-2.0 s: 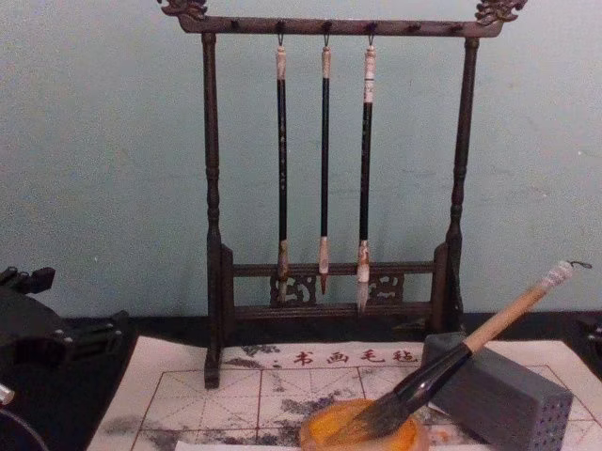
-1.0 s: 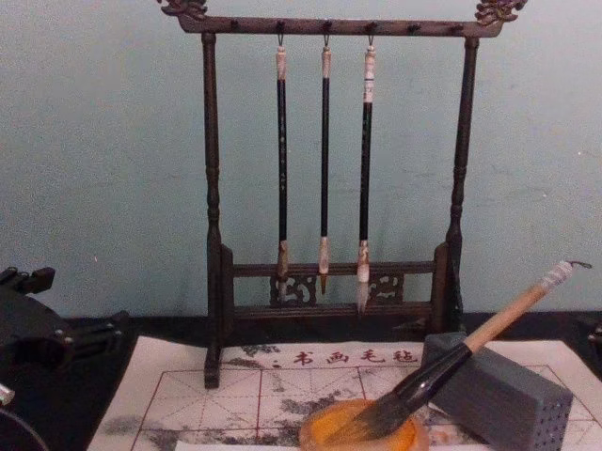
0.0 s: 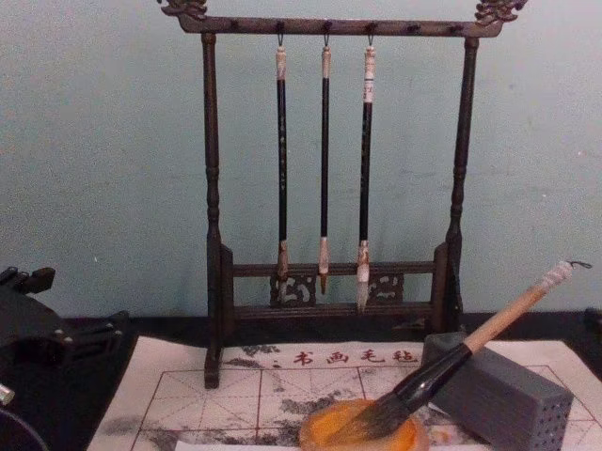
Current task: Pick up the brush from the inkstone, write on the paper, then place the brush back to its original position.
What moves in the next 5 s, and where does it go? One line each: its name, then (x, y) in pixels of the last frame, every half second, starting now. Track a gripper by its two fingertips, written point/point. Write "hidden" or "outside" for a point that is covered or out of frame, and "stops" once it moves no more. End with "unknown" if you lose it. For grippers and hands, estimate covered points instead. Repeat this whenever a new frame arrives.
robot's right gripper: (593, 314)/outside (566, 311)/outside (557, 291)/outside (558, 291)/outside (560, 292)/outside (569, 272)/outside (550, 269)/(582, 321) (530, 264)/(557, 320) (517, 265)/(542, 321) (515, 259)/(539, 316) (516, 259)/(540, 316)

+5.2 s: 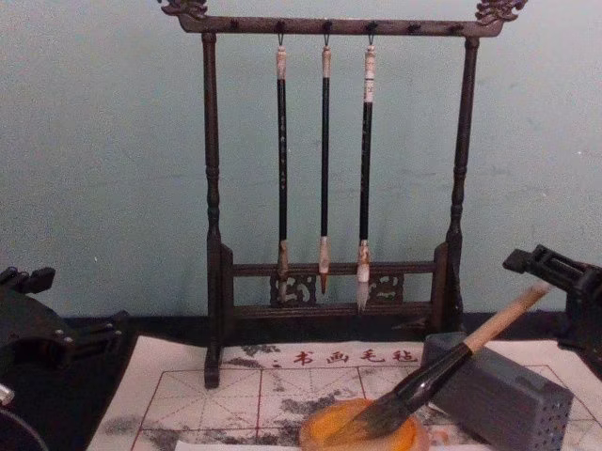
large calligraphy brush with wooden handle: (449, 363) (448, 362) (447, 361) (447, 360) (448, 356) (457, 340) (467, 334) (470, 349) (473, 368) (474, 384) (473, 400)
robot's right gripper: (516, 259)/(540, 316) (517, 267)/(535, 309) (525, 281)/(532, 297) (527, 284)/(532, 295) (529, 284)/(533, 294) (539, 269)/(543, 281) (549, 261)/(552, 273) (551, 262)/(554, 274) (544, 274)/(547, 285) (530, 288)/(532, 299) (521, 306)/(523, 316)

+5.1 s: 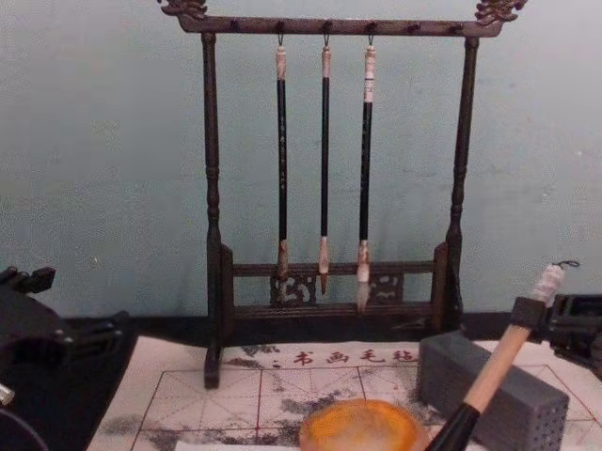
large calligraphy brush with wooden handle: (473, 403) (460, 408) (449, 413) (442, 415) (446, 410) (451, 405) (457, 400) (469, 393) (475, 384) (473, 367) (471, 356)
robot's right gripper: (518, 310)/(521, 320) (504, 313)/(507, 323) (490, 319)/(493, 329) (483, 322)/(487, 331) (483, 323)/(487, 332) (488, 320)/(492, 328) (501, 308)/(505, 317) (516, 305)/(520, 313) (526, 296)/(530, 305) (539, 269)/(542, 280) (542, 264)/(546, 274)

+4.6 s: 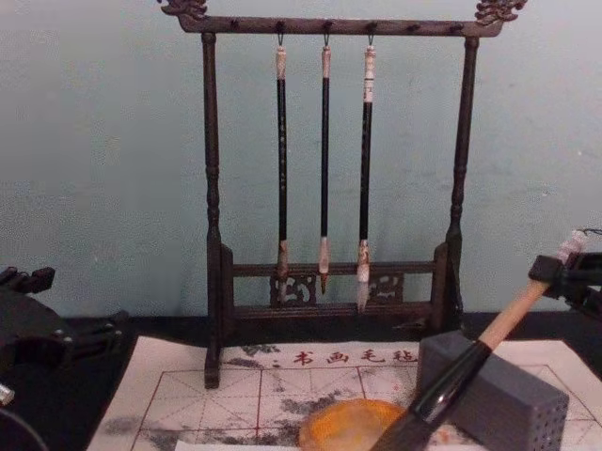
large calligraphy brush with wooden handle: (472, 364) (471, 354) (465, 348) (459, 352) (453, 357) (454, 362) (455, 365) stops
robot's right gripper: (540, 267)/(544, 278) (542, 263)/(546, 274) (545, 258)/(549, 269) (538, 267)/(543, 277) (532, 274)/(538, 284) (530, 284)/(536, 294) (531, 289)/(538, 299) (534, 294)/(540, 304) (533, 294)/(540, 304) (521, 279)/(544, 315) (518, 270)/(551, 323)

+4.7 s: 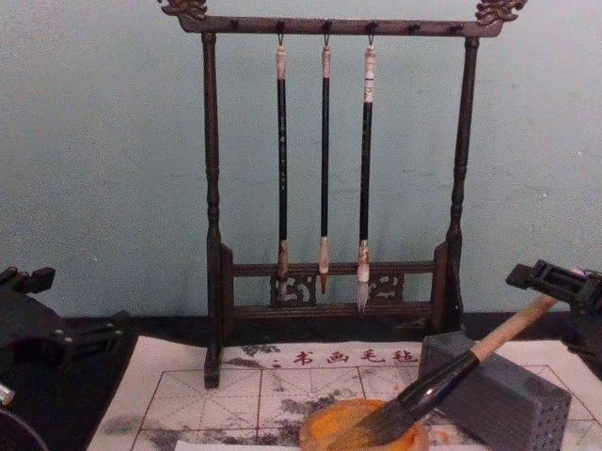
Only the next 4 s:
robot's right gripper: (519, 274)/(547, 319) (518, 270)/(551, 323) (533, 263)/(572, 309) (586, 299)/outside (586, 332)/outside stops

